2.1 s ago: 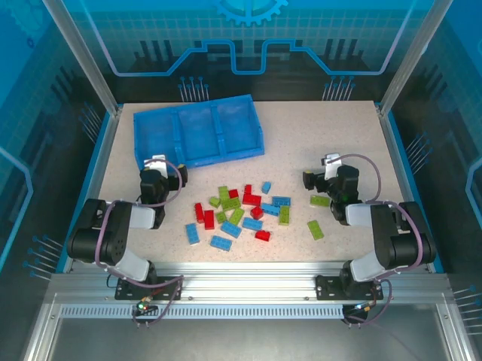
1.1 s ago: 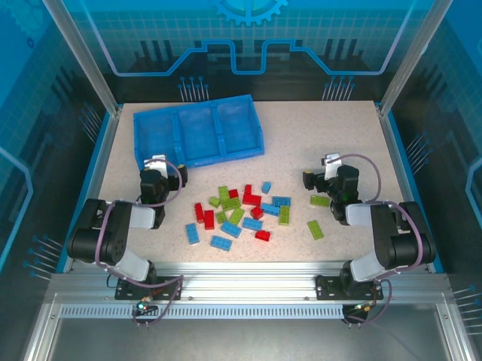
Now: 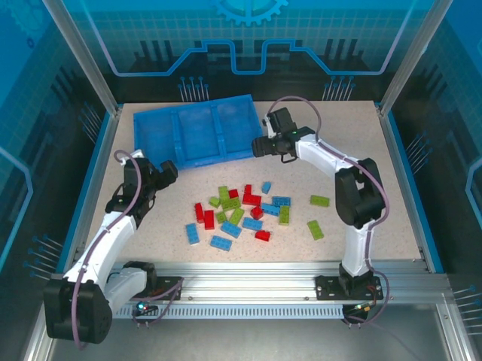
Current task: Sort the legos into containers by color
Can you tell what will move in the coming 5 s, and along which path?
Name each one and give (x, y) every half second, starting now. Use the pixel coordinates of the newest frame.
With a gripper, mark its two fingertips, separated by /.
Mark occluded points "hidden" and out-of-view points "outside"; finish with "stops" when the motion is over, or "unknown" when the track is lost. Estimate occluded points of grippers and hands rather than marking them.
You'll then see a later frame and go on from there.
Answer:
blue three-compartment bin: (198, 133) (198, 133) (202, 135) (216, 139) (226, 141) stops
long red brick: (199, 212) (199, 212) (199, 212) (199, 212) (199, 212) (199, 212) hidden hidden (227, 148) (238, 156) (238, 156)
robot's left gripper: (144, 178)/(168, 166) (154, 186)/(176, 173) (176, 200)/(200, 190) (187, 211)/(208, 202) (189, 213)/(205, 206) (194, 212)/(202, 209) (193, 200)/(199, 198) (212, 136)/(218, 134) (215, 140)/(228, 135) (206, 144)/(228, 134) (198, 156)/(221, 146)
robot's right gripper: (257, 148)/(277, 145) (254, 143)/(268, 141) (261, 146)/(265, 146) (278, 155)/(282, 154) (282, 157)/(293, 157) (284, 149)/(302, 150) (291, 166)/(310, 167) (261, 201)/(278, 194) (249, 226)/(265, 217) (257, 240)/(270, 229) (262, 241)/(268, 236)

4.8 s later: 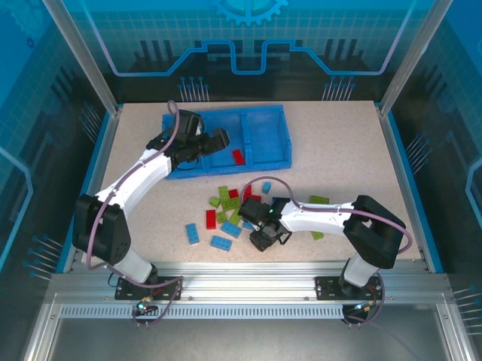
sloped red brick: hidden (252, 217) hidden hidden hidden hidden (226, 150) stops
long red brick: (211, 220) (211, 220) (211, 220) (211, 220) (211, 220) (211, 220) (211, 220) hidden (213, 214) (216, 188) (218, 162)
robot's left gripper: (201, 150)/(224, 140) (191, 164)/(214, 153) (185, 185)/(208, 175) (189, 208)/(214, 201) (196, 216)/(219, 212) (202, 219)/(217, 217) (202, 222)/(216, 220) (203, 223)/(216, 221) (208, 220)/(215, 219) (205, 189)/(213, 188) (211, 145)/(219, 144)
robot's right gripper: (260, 243)/(269, 234) (260, 238)/(264, 234) (236, 184)/(241, 182) (229, 160)/(235, 160) (221, 158)/(234, 158) (226, 160)/(242, 160) (249, 166)/(265, 166) (257, 165)/(274, 166) (259, 181)/(275, 179) (254, 207)/(269, 200) (248, 216)/(260, 208)

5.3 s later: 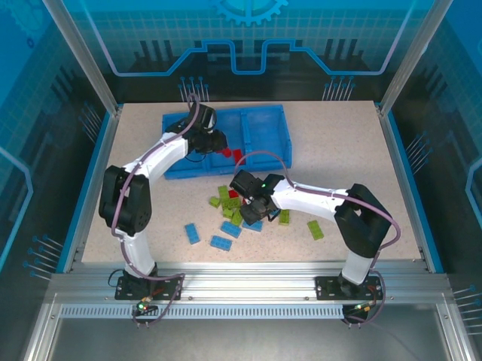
long red brick: (220, 146) (223, 155) (222, 158) (221, 159) stops
robot's left gripper: (216, 146)/(223, 144) (215, 147)/(229, 143) (205, 148)/(226, 140) (193, 163)/(217, 155) (186, 185)/(210, 177) (184, 194)/(208, 185) (183, 199)/(206, 189) (182, 199)/(206, 189) (182, 199)/(205, 190) (181, 202)/(205, 192) (181, 203)/(205, 193)
robot's right gripper: (250, 216)/(261, 208) (251, 218)/(263, 210) (252, 216)/(259, 211) (243, 188)/(249, 185) (229, 154)/(235, 154) (220, 144)/(237, 147) (239, 180)/(257, 172) (249, 207)/(260, 192) (247, 210)/(255, 195) (247, 209)/(256, 194) (250, 207)/(258, 193)

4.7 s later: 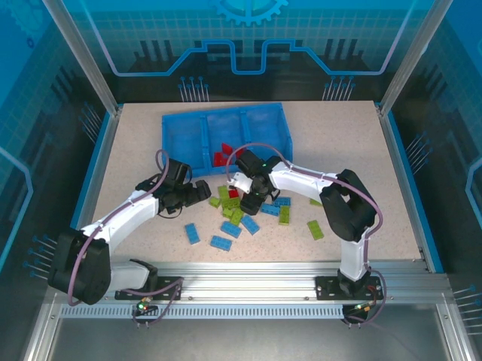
long red brick: hidden hidden (249, 201) (241, 174) (233, 157) (229, 161) (229, 161) (229, 161) (229, 161) hidden hidden
small red brick: hidden hidden hidden hidden (248, 190) (248, 190) (248, 190) (248, 190) (245, 186) (237, 178) (230, 169)
robot's right gripper: (248, 209)/(256, 194) (249, 207)/(257, 193) (251, 208)/(255, 200) (243, 192)/(248, 186) (228, 157)/(235, 155) (222, 155)/(237, 155) (243, 182)/(260, 181) (241, 187)/(257, 186) (244, 188)/(254, 187) (244, 188)/(249, 188) (226, 166)/(231, 165)

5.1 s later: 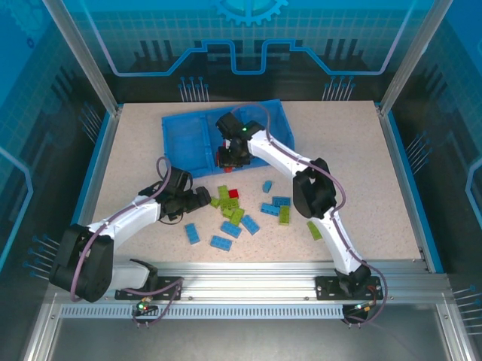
blue three-compartment bin: (227, 138) (227, 138) (228, 138) (234, 155) stops
long red brick: hidden (242, 154) (244, 154) (251, 171) stops
sloped red brick: (228, 148) hidden hidden hidden hidden (235, 162) stops
long red brick: (219, 159) (219, 158) (218, 158) (225, 175) stops
square red brick: hidden (226, 160) (227, 159) (233, 174) hidden (233, 171) stops
long red brick: hidden (230, 159) (233, 156) (239, 173) stops
small red brick: (228, 168) (228, 158) (221, 162) (227, 179) stops
small green brick: (215, 202) (215, 202) (215, 202) (213, 202) (213, 202) (213, 202) (214, 203) (213, 204) (211, 204) (205, 195) (196, 178)
robot's left gripper: (182, 210)/(205, 199) (182, 211)/(205, 200) (182, 212)/(204, 201) (182, 213)/(204, 202) (182, 213)/(205, 202) (195, 210)/(217, 200) (198, 210)/(217, 200) (204, 205)/(213, 200) (204, 203)/(211, 199) (197, 195)/(205, 190) (187, 172)/(194, 167)
robot's right gripper: (224, 167)/(229, 166) (224, 155)/(232, 157) (217, 153)/(235, 156) (221, 170)/(242, 168) (224, 169)/(244, 166) (251, 187)/(271, 184) (267, 183)/(287, 183) (276, 187)/(297, 187) (279, 192)/(300, 192) (280, 192)/(301, 193) (271, 198)/(292, 197)

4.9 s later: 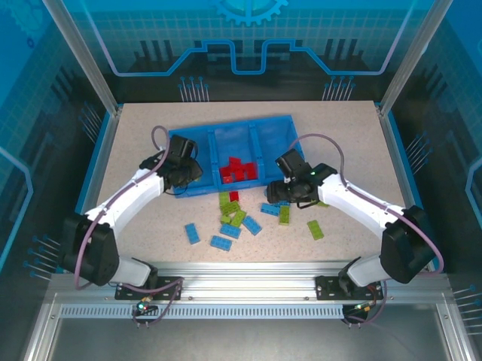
small green brick: (196, 178) (196, 181) (190, 179) hidden hidden hidden hidden hidden (182, 176) stops
long green brick: (284, 215) (284, 215) (284, 215) (284, 215) (284, 215) (285, 217) (230, 173) (206, 177) (192, 179) stops
robot's left gripper: (188, 176)/(195, 171) (186, 172)/(196, 166) (183, 174)/(202, 163) (178, 180)/(201, 167) (177, 182)/(200, 169) (177, 183)/(199, 170) (169, 190)/(192, 176) (160, 203)/(183, 187) stops
robot's right gripper: (273, 196)/(294, 195) (270, 201)/(289, 200) (265, 202)/(283, 199) (274, 212)/(293, 210) (275, 218)/(292, 216) (280, 219)/(288, 219) (231, 179)/(238, 177) (192, 164)/(199, 164) (184, 164)/(202, 162) (233, 195)/(251, 192) (231, 204)/(250, 201)

